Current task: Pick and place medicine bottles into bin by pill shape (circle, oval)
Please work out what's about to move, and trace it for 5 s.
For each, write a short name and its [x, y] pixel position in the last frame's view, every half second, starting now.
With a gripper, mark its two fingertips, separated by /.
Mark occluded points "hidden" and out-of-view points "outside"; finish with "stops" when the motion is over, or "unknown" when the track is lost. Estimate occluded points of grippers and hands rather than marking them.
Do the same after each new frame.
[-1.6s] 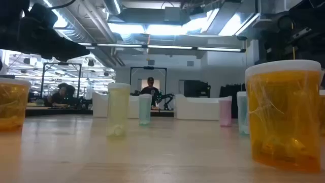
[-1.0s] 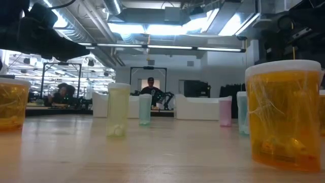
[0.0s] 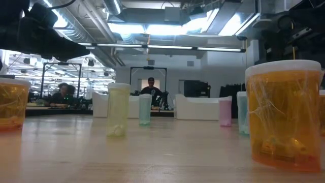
robot's right gripper: [290, 14]/[262, 33] [264, 22]/[251, 45] [253, 15]/[245, 36] outside/[246, 11] [239, 18]/[245, 37] [228, 55]/[242, 70] [220, 81]/[238, 95] [209, 76]/[227, 86] [213, 89]/[230, 92] [215, 104]/[232, 105] [219, 105]/[228, 106]

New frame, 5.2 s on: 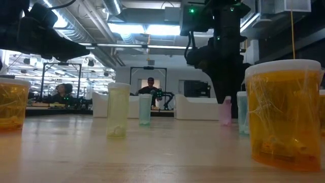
pink pill bottle: [225, 111] [205, 86] [197, 88] hidden hidden hidden hidden hidden hidden hidden hidden
robot's right gripper: [221, 104]/[227, 104] [190, 62]/[195, 64] [194, 86]/[198, 86] [192, 100]/[196, 101] [191, 100]/[198, 101] [191, 100]/[198, 101] [190, 100]/[197, 101] [187, 94]/[194, 95] [163, 62]/[166, 67] [164, 65]/[160, 71] [154, 79]/[151, 82]

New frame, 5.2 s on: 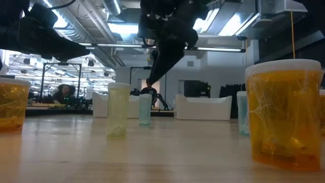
teal pill bottle: [145, 109] [145, 109] [145, 109] [145, 109] [145, 109] [145, 109] [149, 96] [168, 76] [198, 74] [203, 56] [207, 66]
robot's right gripper: [152, 82]/[149, 85] [149, 90]/[147, 92] [146, 88]/[144, 91] [145, 87]/[142, 91] [145, 105]/[142, 106] [142, 106]/[142, 106] [147, 96]/[147, 97] [167, 69]/[169, 69] [195, 75]/[197, 74] [201, 53]/[203, 53] [204, 64]/[207, 65]

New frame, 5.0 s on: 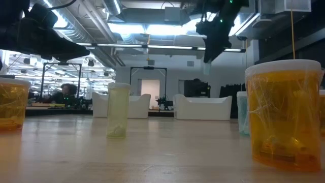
robot's right gripper: [204, 64]/[207, 65] [202, 85]/[205, 86] [197, 96]/[200, 96] [200, 104]/[204, 104] [201, 105]/[204, 104] [201, 105]/[204, 104] [200, 105]/[204, 104] [200, 105]/[204, 104] [198, 104]/[202, 104] [196, 97]/[200, 97] [180, 74]/[184, 77]

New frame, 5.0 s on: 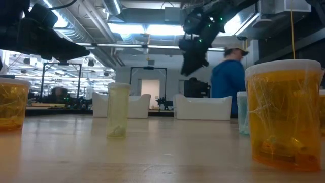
robot's right gripper: [180, 74]/[184, 77] [159, 56]/[161, 61] [149, 41]/[149, 48] [132, 42]/[137, 59] [125, 83]/[136, 88] [116, 79]/[126, 82] [113, 56]/[125, 60] [122, 63]/[133, 70] [116, 88]/[127, 92] [115, 98]/[126, 99] [116, 98]/[123, 99]

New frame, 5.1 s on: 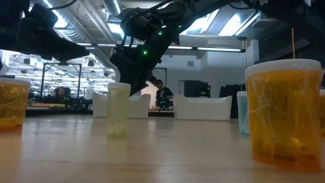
small yellow pill bottle: hidden hidden hidden hidden hidden hidden [169, 70] [215, 71] [224, 74] [205, 83] [212, 91]
robot's right gripper: [117, 98]/[123, 99] [117, 98]/[122, 99] [116, 98]/[124, 100] [116, 98]/[125, 100] [117, 101]/[125, 102] [121, 90]/[125, 92] [163, 58]/[168, 60] [206, 67]/[210, 66] [215, 68]/[221, 69] [203, 79]/[208, 80] [209, 88]/[214, 89]

